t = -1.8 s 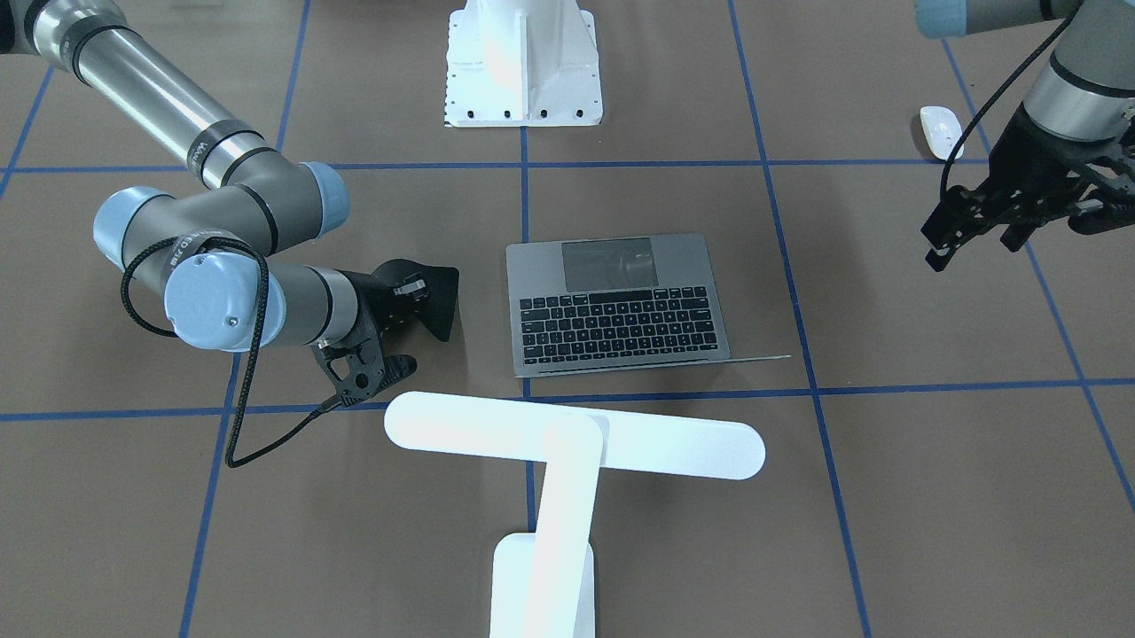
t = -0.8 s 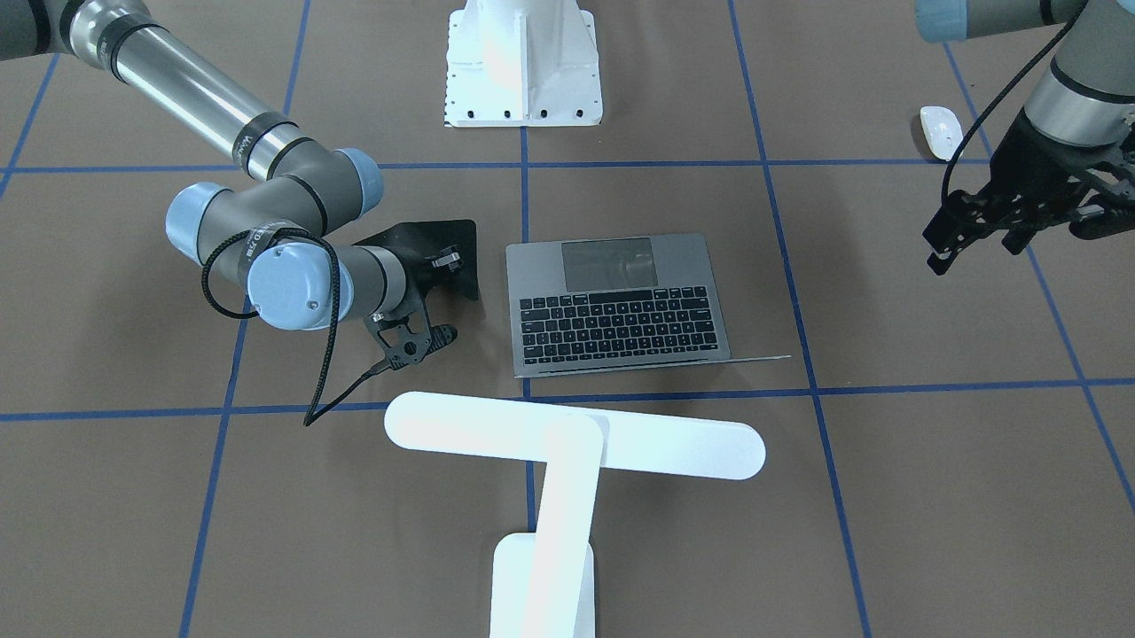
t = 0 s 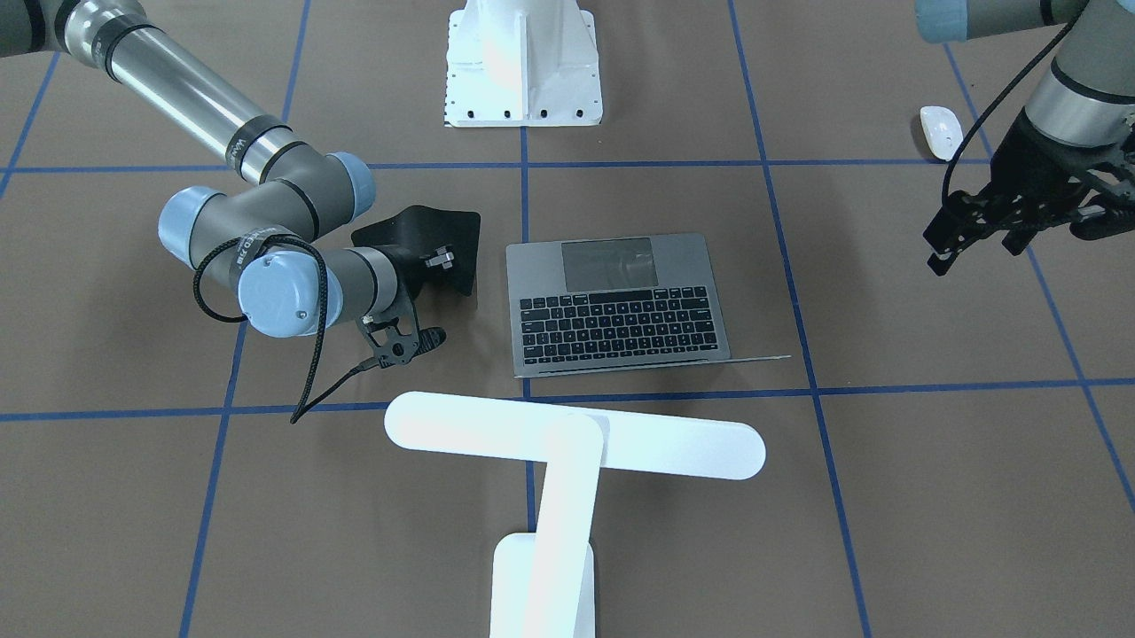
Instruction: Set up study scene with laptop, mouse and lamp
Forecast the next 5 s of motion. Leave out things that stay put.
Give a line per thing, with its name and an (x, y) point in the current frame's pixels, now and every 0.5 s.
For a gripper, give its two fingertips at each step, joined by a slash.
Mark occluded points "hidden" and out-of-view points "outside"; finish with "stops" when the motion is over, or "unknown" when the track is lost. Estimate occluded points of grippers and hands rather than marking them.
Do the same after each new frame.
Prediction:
black mouse pad: (417, 250) (417, 255) (417, 259) (418, 263) (418, 266) stops
robot's left gripper: (1008, 250)/(938, 268) (1009, 251)/(939, 270) (1008, 252)/(938, 270) (1008, 253)/(939, 272) (1008, 254)/(939, 273) (1008, 255)/(939, 274) (1008, 255)/(939, 274) (1030, 255)/(955, 267) (1095, 233)/(1018, 241) (1107, 198)/(1040, 202) (1091, 194)/(1036, 200)
robot's right gripper: (442, 270)/(442, 270) (436, 281)/(436, 281) (441, 283)/(440, 284) (443, 288)/(443, 288) (456, 284)/(423, 299) (452, 293)/(398, 316) (433, 315)/(377, 338) (327, 376)/(262, 393) (176, 417)/(104, 427) (62, 420)/outside (29, 403)/outside

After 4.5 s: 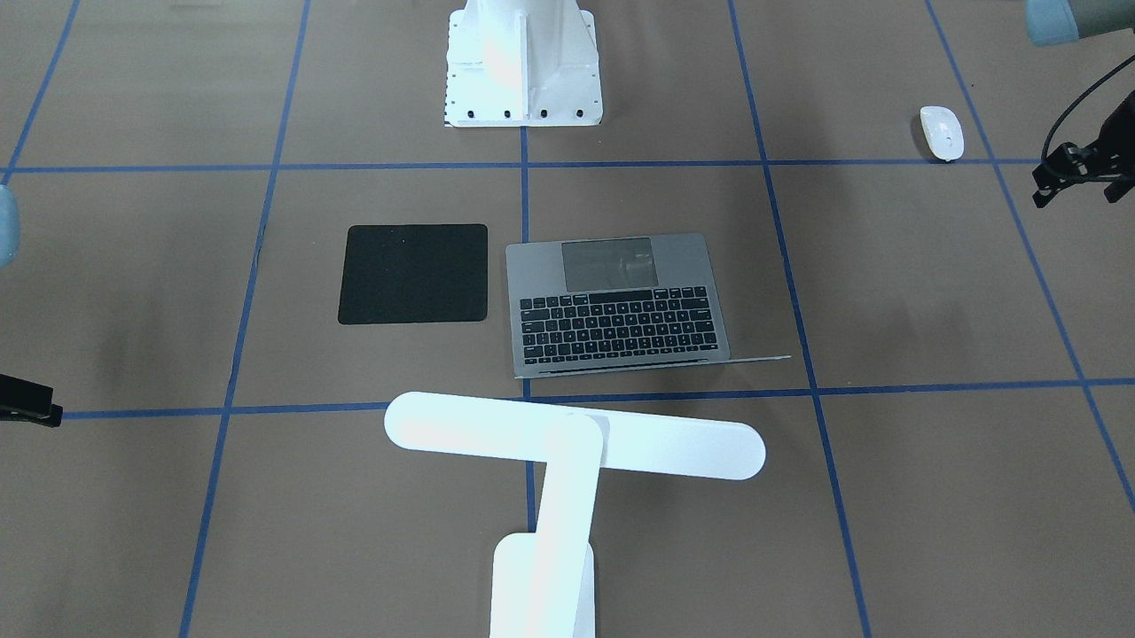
robot's left gripper: (1107, 197)/(1040, 202) (1089, 193)/(1035, 199) (1032, 188)/(984, 195) (1003, 172)/(956, 177) (993, 156)/(946, 158) (979, 144)/(932, 146) (964, 131)/(918, 134) stops
robot's right gripper: (58, 419)/outside (29, 402)/outside (27, 401)/outside (26, 402)/outside (27, 402)/outside (29, 402)/outside (32, 401)/outside (35, 401)/outside (39, 400)/outside stops

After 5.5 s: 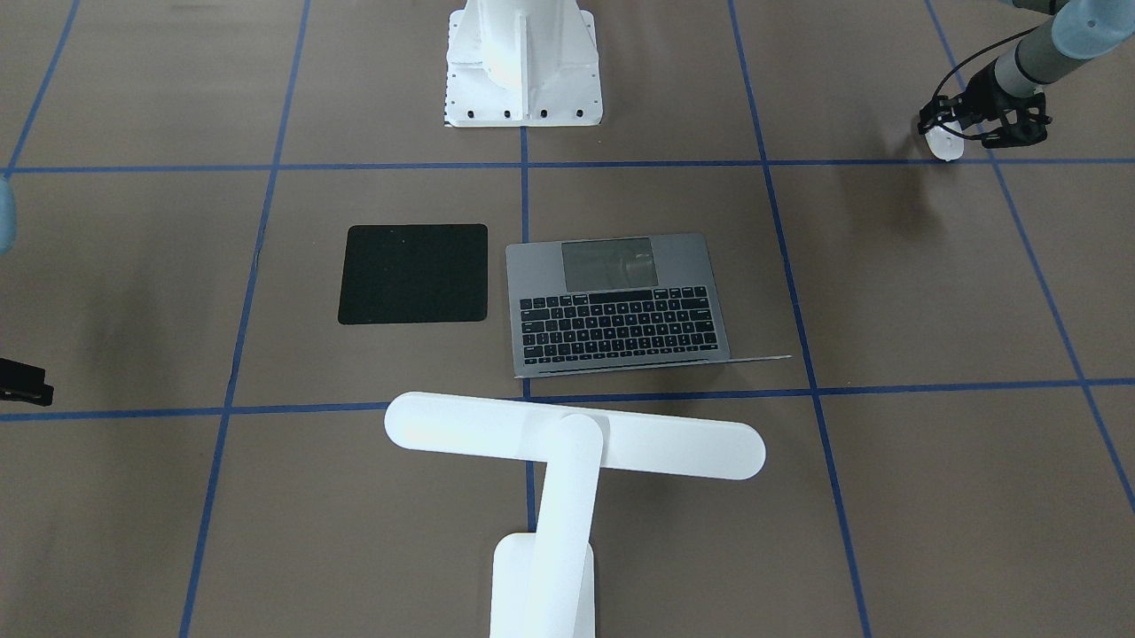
white computer mouse: (942, 131) (934, 131) (924, 133) (881, 151) (838, 170) (772, 184) (693, 194) (626, 203) (558, 212) (496, 225) (458, 246)
robot's left gripper: (958, 126)/(919, 129) (951, 126)/(920, 128) (936, 127)/(905, 127) (910, 134)/(880, 132) (862, 162)/(830, 161) (785, 186)/(752, 187) (706, 181)/(670, 185) (627, 179)/(589, 183) (558, 205)/(517, 209) (511, 211)/(469, 215) (475, 242)/(434, 244)

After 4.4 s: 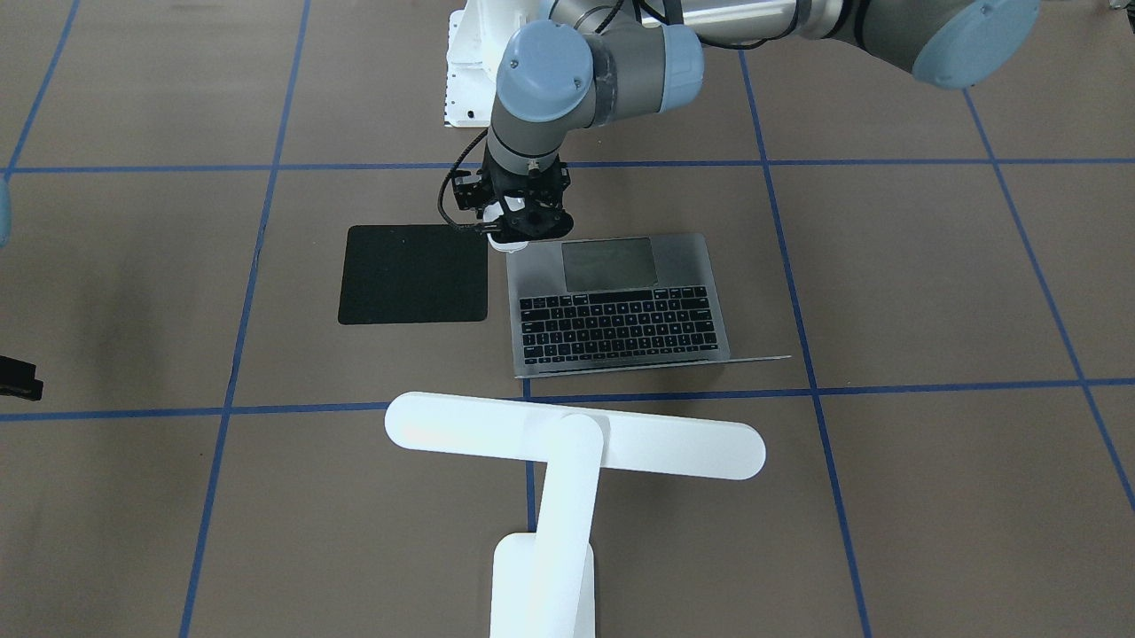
white computer mouse: (505, 220) (463, 242) (450, 253) (439, 262) (432, 269) stops
robot's left gripper: (522, 210)/(480, 213) (479, 235)/(437, 237) (462, 260)/(421, 261) (454, 262)/(414, 262) (452, 263)/(412, 264) (459, 260)/(400, 261) (464, 255)/(403, 256) (543, 263)/(483, 263) (666, 254)/(606, 252) (858, 259)/(795, 256) (1097, 287)/(1028, 288)
robot's right gripper: (36, 393)/outside (36, 393)/outside (37, 393)/outside (35, 393)/outside (35, 393)/outside (36, 394)/outside (35, 395)/outside (11, 397)/outside outside outside outside

